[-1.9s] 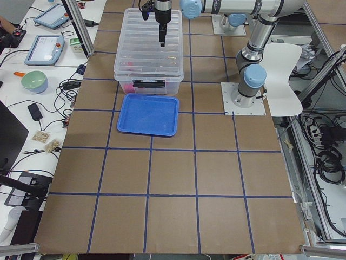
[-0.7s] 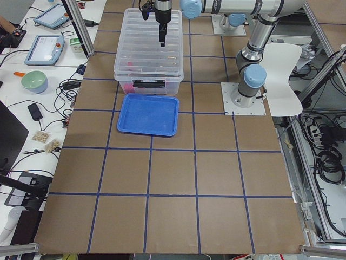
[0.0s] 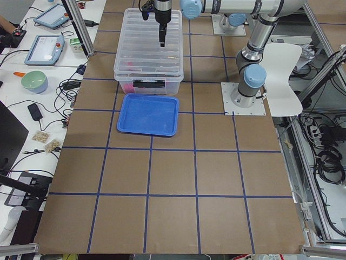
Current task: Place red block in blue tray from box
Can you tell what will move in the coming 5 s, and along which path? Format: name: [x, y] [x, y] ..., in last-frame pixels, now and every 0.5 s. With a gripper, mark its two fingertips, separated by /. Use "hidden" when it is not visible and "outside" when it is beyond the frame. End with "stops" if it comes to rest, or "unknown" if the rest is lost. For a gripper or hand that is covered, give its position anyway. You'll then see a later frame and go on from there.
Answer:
clear plastic box lid: [150, 41] [150, 41] [150, 41] [150, 37] [151, 34] [151, 30] [151, 26] [151, 23] [151, 20] stops
robot's left gripper: [163, 47]/[164, 36] [163, 47]/[164, 36] [163, 47]/[164, 36] [163, 47]/[164, 37] [163, 47]/[164, 37] [163, 47]/[164, 37] [163, 48]/[164, 37] [163, 51]/[164, 40] [162, 57]/[163, 46] [163, 66]/[164, 56] [164, 73]/[165, 63]
robot's right gripper: [156, 8]/[157, 1] [155, 12]/[157, 5] [155, 13]/[157, 6] [154, 12]/[156, 5] [154, 9]/[156, 2] [154, 5]/outside [154, 2]/outside outside outside stops

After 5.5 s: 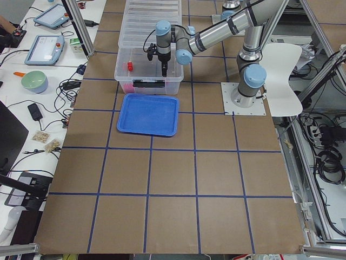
red block: hidden hidden hidden hidden hidden [154, 64] [152, 68] [147, 92] [144, 110] [148, 117] [148, 118]
robot's left gripper: [165, 78]/[166, 68] [166, 81]/[166, 71] [166, 84]/[167, 74] [165, 83]/[165, 79] [161, 78]/[161, 74] [157, 67]/[157, 63] [152, 72]/[153, 68] [148, 97]/[150, 92] [146, 115]/[147, 110] [149, 121]/[150, 116] [150, 122]/[152, 115]

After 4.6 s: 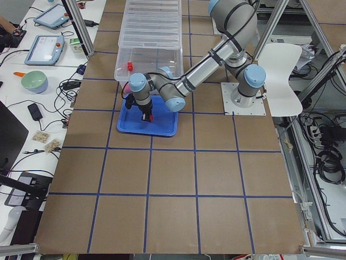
clear plastic box lid: [151, 19] [151, 19] [151, 19] [151, 20] [151, 23] [151, 27] [151, 32] [151, 35] [150, 40] stops
robot's left gripper: [149, 121]/[151, 116] [149, 123]/[152, 114] [150, 118]/[153, 107] [150, 95]/[153, 84] [152, 70]/[155, 60] [156, 54]/[159, 44] [159, 44]/[161, 34] stops
robot's right gripper: outside outside outside outside [158, 0]/outside [158, 3]/outside [158, 6]/outside [158, 10]/[157, 3] [158, 12]/[157, 5] [158, 13]/[157, 6] [158, 9]/[158, 2]

